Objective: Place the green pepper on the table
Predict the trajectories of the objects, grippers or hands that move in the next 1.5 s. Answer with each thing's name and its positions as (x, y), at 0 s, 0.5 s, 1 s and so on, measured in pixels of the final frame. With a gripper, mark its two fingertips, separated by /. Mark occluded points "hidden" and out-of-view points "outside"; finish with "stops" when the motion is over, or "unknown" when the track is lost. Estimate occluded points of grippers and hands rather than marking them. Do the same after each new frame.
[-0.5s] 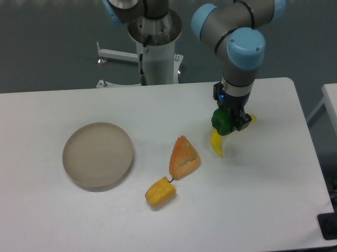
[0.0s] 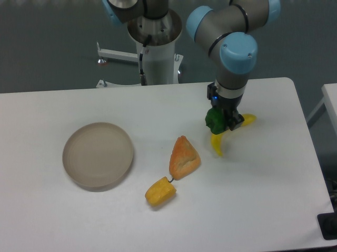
green pepper: (216, 120) (189, 110) (174, 112) (168, 111)
gripper: (224, 123)/(221, 120) (194, 109)/(192, 106) (171, 110)/(167, 104) (182, 123)/(168, 103)

